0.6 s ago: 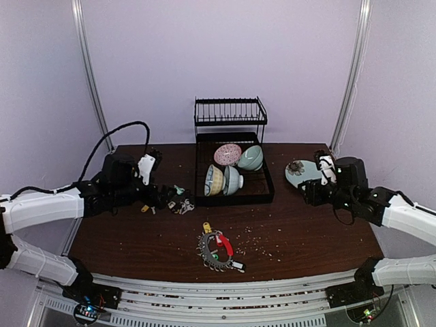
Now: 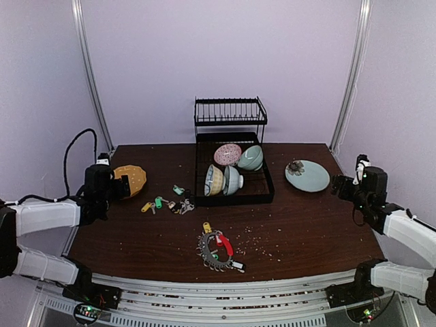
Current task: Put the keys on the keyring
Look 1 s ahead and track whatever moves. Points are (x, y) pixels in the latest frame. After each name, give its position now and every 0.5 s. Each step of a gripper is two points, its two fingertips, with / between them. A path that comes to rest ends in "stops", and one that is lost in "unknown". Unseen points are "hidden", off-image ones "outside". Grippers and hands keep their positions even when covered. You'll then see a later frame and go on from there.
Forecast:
left gripper: (126, 176)/(129, 194) (116, 180)/(119, 198) (116, 178)/(120, 198)

